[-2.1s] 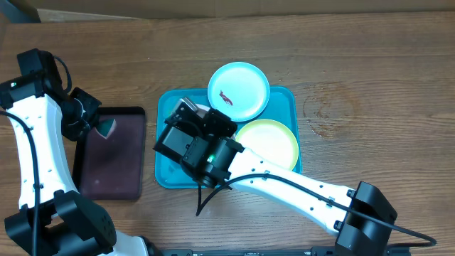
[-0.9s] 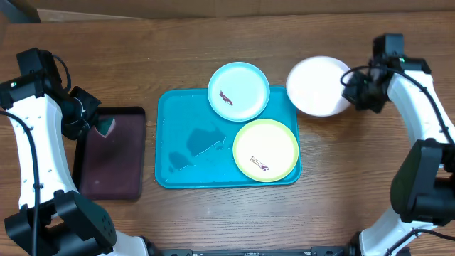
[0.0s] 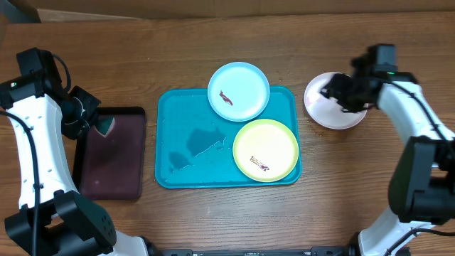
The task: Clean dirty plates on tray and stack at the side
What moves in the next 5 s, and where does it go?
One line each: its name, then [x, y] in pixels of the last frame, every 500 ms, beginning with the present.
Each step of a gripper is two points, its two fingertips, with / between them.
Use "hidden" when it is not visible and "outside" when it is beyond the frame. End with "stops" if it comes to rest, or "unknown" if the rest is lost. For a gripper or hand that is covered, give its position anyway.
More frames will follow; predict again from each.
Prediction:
light blue plate: [238, 91] [238, 91] [238, 91] [233, 93] [212, 110] [195, 125] [195, 125] [194, 124] [195, 123] stops
green and pink sponge: [105, 126] [105, 126] [105, 126] [105, 126] [105, 126] [105, 126] [105, 126] [107, 126] [130, 117] [166, 111] [185, 118]
robot's left gripper: [95, 121]/[95, 121] [95, 121]/[95, 121] [95, 122]/[95, 121] [95, 122]/[95, 121] [95, 122]/[95, 121] [95, 121]/[95, 121] [95, 122]/[95, 121] [95, 122]/[95, 122] [123, 108]/[123, 108] [176, 102]/[176, 102] [204, 111]/[204, 110]
robot's right gripper: [318, 91]/[334, 100] [256, 86]/[273, 85] [260, 93]/[275, 94] [260, 99]/[265, 99] [236, 123]/[238, 123] [214, 111]/[226, 108] [215, 106]/[227, 100] [220, 108]/[221, 108] [226, 117]/[226, 117] [231, 124]/[231, 124] [231, 124]/[231, 124]

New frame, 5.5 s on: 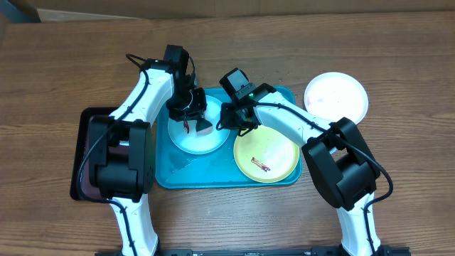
robot's left gripper: [202, 117]/[202, 117] [195, 119]/[204, 116] [196, 119]/[201, 117] [190, 121]/[199, 119] [187, 116]/[197, 113] [188, 117]/[196, 115] [192, 118]/[200, 116] [191, 118]/[198, 116] [193, 121]/[197, 120] [200, 116]/[200, 116] [195, 122]/[195, 122]

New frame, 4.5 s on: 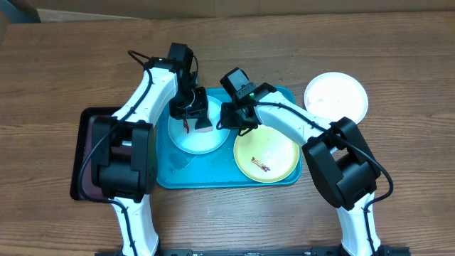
light blue plate: [198, 124] [198, 124] [198, 125] [199, 125] [200, 124] [200, 124] [201, 123] [199, 108] [203, 94] [211, 88] [220, 81]
green and pink sponge: [203, 124] [201, 126] [177, 132] [196, 126] [196, 128] [172, 121] [127, 109] [111, 114] [114, 119] stops
robot's left gripper: [201, 116]/[201, 115] [194, 122]/[194, 122] [169, 128]/[169, 128] [193, 104]/[193, 104] [192, 122]/[193, 121] [161, 117]/[161, 117] [124, 97]/[124, 97] [97, 110]/[97, 110] [108, 118]/[108, 117] stops
robot's right gripper: [231, 123]/[231, 123] [231, 123]/[231, 123] [230, 124]/[230, 124] [231, 123]/[232, 123] [232, 123]/[232, 123] [232, 123]/[232, 123] [231, 121]/[231, 121] [234, 93]/[234, 93] [233, 81]/[233, 81] [231, 79]/[231, 79] [239, 79]/[239, 79]

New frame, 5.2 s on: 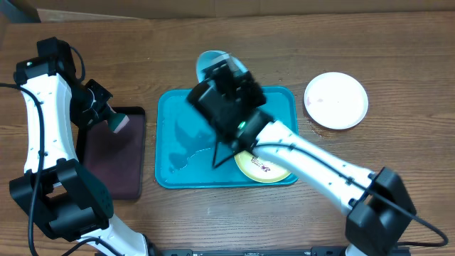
light blue plate: [223, 78] [293, 72] [330, 82] [334, 94] [336, 100] stops
yellow plate: [267, 151] [267, 151] [267, 151] [267, 151] [267, 151] [267, 151] [267, 151] [267, 151] [262, 151] [244, 139] [225, 123]
green and pink sponge: [117, 122] [117, 121] [119, 119] [123, 118] [123, 118] [123, 118] [123, 118] [124, 118] [124, 118] [140, 110] [182, 110]
robot's left gripper: [108, 117]/[108, 117] [108, 116]/[108, 116] [112, 113]/[112, 113] [113, 113]/[113, 113] [113, 113]/[113, 113] [113, 113]/[113, 113] [113, 113]/[113, 113] [114, 113]/[114, 113] [114, 113]/[114, 112] [126, 104]/[126, 104] [177, 97]/[177, 97]
robot's right gripper: [255, 76]/[255, 76] [342, 84]/[342, 84] [359, 107]/[359, 107] [355, 105]/[364, 114] [307, 100]/[323, 107] [271, 122]/[288, 117] [276, 119]/[287, 113] [276, 129]/[286, 125] [283, 136]/[287, 134] [273, 130]/[273, 130] [250, 118]/[250, 118]

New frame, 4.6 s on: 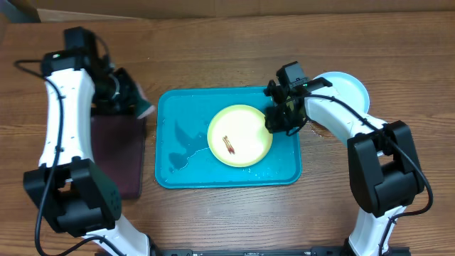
yellow plate: [240, 136] [221, 119] [219, 119] [220, 122] [225, 125] stops
green and pink sponge: [144, 107] [192, 110] [213, 115] [224, 119] [225, 124] [230, 130] [223, 134] [225, 123] [225, 112] [204, 113] [184, 114]
robot's left gripper: [136, 101]/[136, 101] [186, 99]/[187, 99] [220, 113]/[221, 113] [221, 112]/[221, 112] [221, 115]/[221, 115] [230, 122]/[230, 122] [217, 128]/[217, 128] [196, 117]/[196, 117] [229, 108]/[229, 108] [210, 128]/[210, 127] [176, 104]/[176, 104]
robot's right gripper: [269, 128]/[269, 128] [249, 119]/[249, 119] [250, 122]/[250, 122] [251, 127]/[251, 127] [257, 129]/[257, 129] [258, 129]/[258, 129] [258, 129]/[258, 129] [256, 129]/[256, 129] stops

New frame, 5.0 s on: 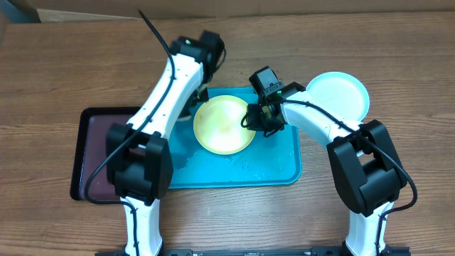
yellow plate: [225, 124] [216, 130] [220, 116] [223, 102] [227, 88] [214, 106] [204, 119] [206, 113] [214, 110] [227, 106] [241, 90]
green and pink sponge: [184, 114] [123, 110] [122, 116] [122, 122] [121, 127] [124, 135] [127, 142] [130, 146] [130, 149] [129, 154] [123, 153]
robot's left gripper: [176, 104]/[176, 104] [111, 106]/[111, 105] [110, 123]/[110, 123] [113, 122]/[113, 122] [113, 123]/[113, 123] [115, 149]/[129, 133] [112, 125]/[112, 125] [123, 143]/[123, 143] [116, 134]/[116, 134] [137, 155]/[137, 155] [111, 129]/[111, 128]
robot's right gripper: [256, 125]/[256, 125] [245, 122]/[246, 122] [237, 84]/[237, 84] [243, 69]/[244, 69] [243, 86]/[243, 86] [244, 108]/[244, 108] [237, 105]/[237, 105] [240, 103]/[240, 103] [247, 102]/[247, 102] [263, 98]/[263, 98] [273, 90]/[273, 90]

